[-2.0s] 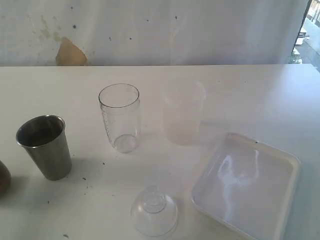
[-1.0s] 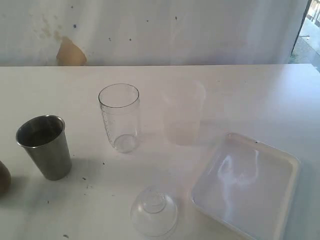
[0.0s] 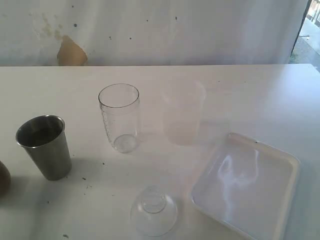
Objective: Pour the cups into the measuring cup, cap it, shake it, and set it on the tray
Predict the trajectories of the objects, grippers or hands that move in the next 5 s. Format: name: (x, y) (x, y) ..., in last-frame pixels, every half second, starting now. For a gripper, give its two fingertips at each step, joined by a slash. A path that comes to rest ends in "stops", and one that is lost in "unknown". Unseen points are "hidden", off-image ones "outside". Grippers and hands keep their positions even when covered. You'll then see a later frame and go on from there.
wooden cup: (2, 179) (2, 179) (2, 179) (2, 179) (2, 178) (2, 174) (2, 171) (2, 164) (0, 161) hidden hidden
robot's left gripper: outside outside/(0, 167) outside/(8, 179) outside/(15, 187) outside/(20, 172) outside/(25, 172) outside/(25, 170) outside/(29, 168) outside/(21, 166) outside outside/(19, 49)

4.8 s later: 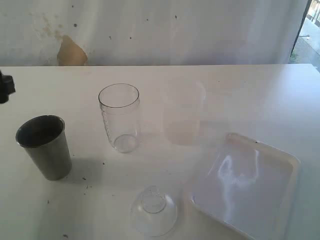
wooden cup: hidden (45, 41) (66, 43) (93, 44) (104, 43) (104, 43) (103, 44) (103, 56) (102, 68) (106, 62) (107, 58)
flat brown block: hidden (35, 26) (59, 28) (90, 30) (105, 30) (108, 31) (119, 53) (136, 101) (140, 128) stops
brown pieces and gold coins: hidden (39, 37) (61, 39) (91, 41) (103, 41) (104, 41) (103, 43) (102, 59) (104, 79) (118, 115) (127, 137)
robot's left gripper: outside/(15, 81) (29, 72)/(61, 71) (67, 53)/(96, 56) (92, 50)/(118, 62) (97, 43)/(120, 63) (93, 37)/(113, 62) (94, 38)/(110, 67) (96, 44)/(106, 76) (99, 51)/(101, 84) (105, 42)/(98, 74) (116, 37)/(100, 66)

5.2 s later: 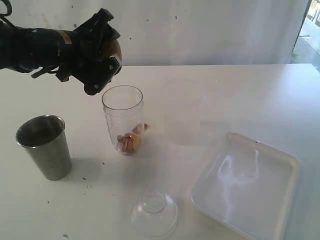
wooden cup: (106, 56) (114, 58) (120, 63) (120, 64) (119, 59) (118, 44) (112, 32) hidden (0, 116) (7, 107) (9, 114)
robot's left gripper: (118, 36)/(99, 63) (127, 38)/(108, 64) (138, 39)/(115, 61) (135, 46)/(111, 67) (132, 37)/(112, 64) (116, 25)/(118, 62) (58, 17)/(88, 32) outside/(8, 88) outside/(16, 117) (11, 113)/(36, 108) (4, 118)/(36, 111)

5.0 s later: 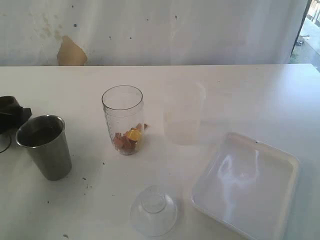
clear measuring cup: (124, 119) (124, 119) (124, 119) (124, 119) (124, 119) (124, 119) (124, 119) (124, 119) (124, 119) (115, 114) (95, 107)
brown pieces and gold coins: (127, 140) (127, 140) (127, 140) (127, 140) (127, 140) (127, 140) (127, 140) (127, 140) (127, 140) (120, 135) (101, 127)
robot's left gripper: (4, 118)/(36, 111) outside/(24, 91) outside/(16, 32) outside outside outside (78, 47)/(96, 50) (99, 76)/(117, 82) (103, 90)/(121, 96) (102, 88)/(103, 88) (73, 79)/(74, 79)

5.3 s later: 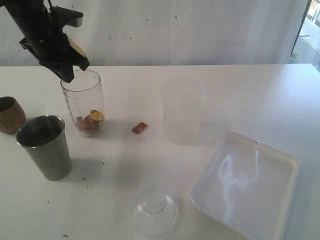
clear measuring cup: (84, 102) (86, 106) (86, 106) (86, 106) (86, 106) (86, 106) (86, 106) (83, 106) (81, 107) stops
frosted plastic cup: (183, 112) (183, 112) (183, 112) (183, 112) (183, 112) (183, 112) (183, 112) (171, 113) (176, 111) (182, 108) (182, 107)
brown pieces and gold coins: (90, 122) (92, 127) (92, 127) (92, 127) (92, 127) (92, 127) (92, 127) (90, 127) (88, 128) stops
robot's left gripper: (73, 79)/(74, 79) (70, 82)/(81, 85) (60, 62)/(82, 70) (115, 41)/(131, 50) (136, 87)/(151, 102) (135, 120)/(148, 135) (138, 118)/(152, 131) (132, 126)/(146, 138) (134, 110)/(148, 122) (137, 116)/(151, 128) (135, 119)/(148, 131)

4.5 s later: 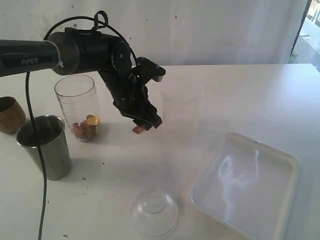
flat brown block: (140, 128) hidden hidden hidden (140, 128) hidden hidden hidden hidden hidden (86, 125)
robot's left gripper: (137, 116)/(151, 128) (135, 119)/(148, 131) (133, 129)/(146, 141) (139, 123)/(152, 134) (136, 123)/(151, 133) (137, 128)/(149, 136) (132, 128)/(139, 133) (125, 93)/(133, 98) (65, 75)/(75, 80) (70, 82)/(80, 86) (47, 72)/(72, 79)

